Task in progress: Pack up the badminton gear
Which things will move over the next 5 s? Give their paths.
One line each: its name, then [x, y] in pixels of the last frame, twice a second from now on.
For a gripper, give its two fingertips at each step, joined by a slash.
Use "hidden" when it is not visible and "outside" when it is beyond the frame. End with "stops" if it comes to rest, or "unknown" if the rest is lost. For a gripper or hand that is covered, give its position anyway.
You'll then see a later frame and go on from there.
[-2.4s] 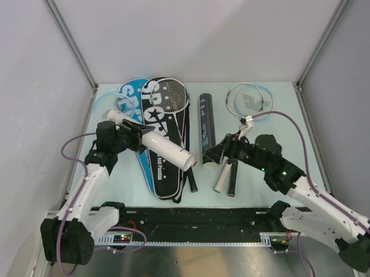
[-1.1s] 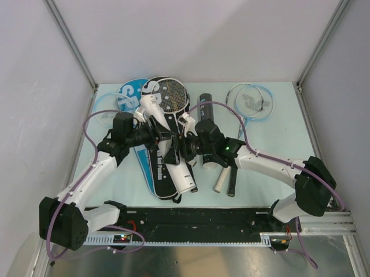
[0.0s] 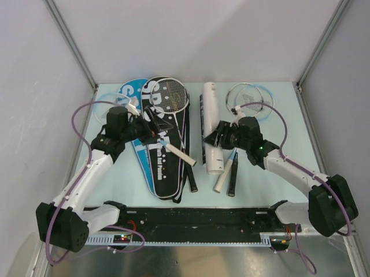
white shuttlecock tube: [212, 128] [220, 122] [223, 120] [220, 123] stops
blue racket with white grip: [138, 125] [138, 125] [138, 125] [138, 125] [138, 125] [138, 125] [136, 127] [130, 135] [118, 146] stops
robot's left gripper: [160, 135]/[171, 125] [129, 144]/[143, 132] [130, 150]/[145, 139] [132, 149]/[146, 139] [141, 142]/[153, 133] [152, 140]/[161, 132] [154, 142]/[158, 139] [147, 152]/[147, 152] [129, 167]/[135, 164] [124, 148]/[134, 142] [149, 133]/[159, 126]
robot's right gripper: [205, 140]/[213, 141] [220, 127]/[229, 130] [217, 130]/[227, 131] [215, 131]/[229, 133] [193, 133]/[206, 132] [177, 132]/[184, 130] [178, 137]/[184, 136] [180, 136]/[182, 136] [180, 136]/[180, 136] [180, 135]/[180, 135] [178, 139]/[178, 139]

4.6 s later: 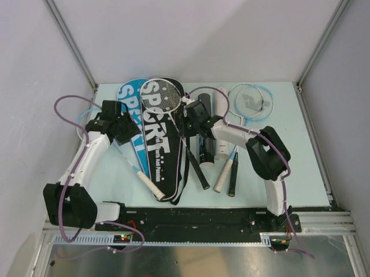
white racket with black grip: [174, 123] [171, 132] [164, 131] [167, 128] [168, 119] [170, 119] [179, 116] [199, 111] [220, 105] [233, 102] [232, 105]
robot's left gripper: [130, 140]/[140, 133] [154, 130]/[164, 124] [166, 130]/[170, 127] [173, 128]/[174, 128] [175, 117]/[176, 117] [177, 116]/[178, 115] [172, 128]/[180, 119] [166, 146]/[178, 141] [176, 146]/[186, 145] [176, 149]/[180, 149] [178, 149]/[178, 149]
robot's right gripper: [180, 134]/[180, 134] [176, 143]/[177, 143] [169, 144]/[169, 144] [179, 150]/[186, 149] [179, 159]/[182, 158] [177, 157]/[179, 157] [185, 146]/[186, 147] [210, 130]/[210, 131] [222, 135]/[222, 135] [225, 137]/[226, 137] [224, 138]/[225, 139]

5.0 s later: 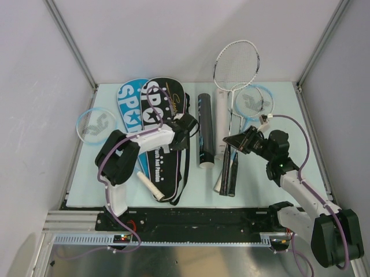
white racket with black grip: [232, 105] [219, 125] [210, 141] [199, 150] [190, 145] [181, 136] [170, 133] [165, 129] [163, 126] [161, 127] [160, 129]
black racket bag: [166, 136] [166, 134] [168, 133] [170, 131] [169, 135] [169, 137] [163, 139] [160, 137] [157, 135] stops
robot's left gripper: [178, 148]/[178, 148] [175, 138]/[175, 138] [174, 136]/[174, 136] [175, 133]/[175, 133] [175, 137]/[175, 137] [176, 142]/[176, 142] [173, 142]/[173, 142] [172, 143]/[172, 143] [173, 142]/[173, 142] [158, 140]/[170, 136] [164, 140]/[165, 140]
robot's right gripper: [224, 139]/[225, 139] [215, 156]/[215, 157] [213, 170]/[214, 170] [202, 178]/[202, 178] [194, 172]/[195, 172] [188, 163]/[189, 163] [181, 163]/[182, 164] [175, 156]/[176, 156] [175, 152]/[175, 152] [171, 156]/[172, 156] [170, 158]/[171, 158]

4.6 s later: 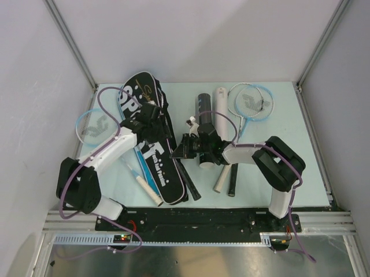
white racket with black grip: [160, 128] [160, 130] [161, 130] [162, 130] [162, 130] [162, 130] [161, 132] [161, 133] [163, 134] [165, 140] [165, 141]
black racket bag: [154, 135] [155, 136] [156, 137] [158, 138] [159, 138] [158, 138] [157, 140] [158, 140] [161, 141] [161, 145] [160, 146]
robot's left gripper: [157, 140]/[170, 136] [164, 140]/[164, 140] [166, 139]/[166, 139] [166, 142]/[169, 141] [162, 141]/[166, 140] [161, 140]/[168, 138] [162, 140]/[168, 138] [166, 138]/[166, 138] [167, 140]/[167, 140] stops
robot's right gripper: [171, 156]/[171, 156] [170, 158]/[171, 158] [172, 156]/[173, 156] [176, 157]/[177, 157] [177, 158]/[178, 158] [175, 159]/[177, 159] [174, 160]/[175, 160] [174, 160]/[175, 160] [177, 159]/[178, 160] [181, 165]/[182, 165] [181, 164]/[184, 164]

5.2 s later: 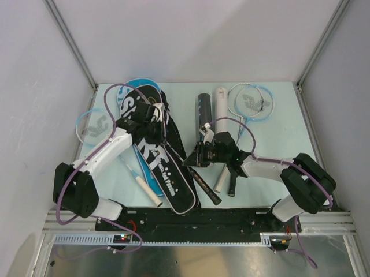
black racket bag: [160, 147] [166, 150] [168, 143] [171, 140] [171, 142] stops
blue racket with white grip: [243, 129] [243, 129] [243, 129] [243, 129] [243, 129] [243, 129] [243, 129] [243, 129] [243, 129] [247, 130] [265, 134]
robot's left gripper: [166, 143]/[166, 143] [173, 145]/[173, 145] [174, 143]/[174, 143] [174, 141]/[174, 141] [170, 140]/[170, 140] stops
robot's right gripper: [182, 163]/[183, 163] [178, 163]/[178, 163] [175, 157]/[175, 157] [170, 157]/[170, 157] [171, 156]/[180, 156] [211, 139]/[220, 141] [236, 148]/[243, 151] [238, 140]/[243, 143] [240, 139]/[241, 140] [245, 139]/[246, 140] [263, 143]/[263, 143]

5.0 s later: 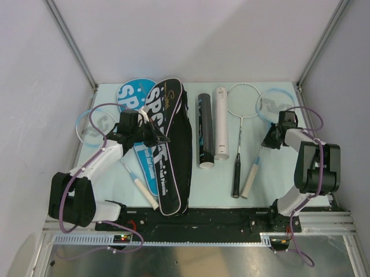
white racket with black grip: [241, 129] [241, 129] [241, 129] [241, 129] [240, 128] [246, 116] [233, 122] [210, 151] [206, 156] [195, 151] [178, 139]
robot's right gripper: [263, 144]/[263, 144] [266, 145]/[269, 146] [261, 140]/[267, 143] [240, 134]/[245, 136] [240, 135]/[240, 135] [245, 121]/[245, 121] [234, 130]/[234, 130] [213, 159]/[213, 159] [213, 171]/[213, 171] [198, 163]/[198, 163] [178, 147]/[178, 147]

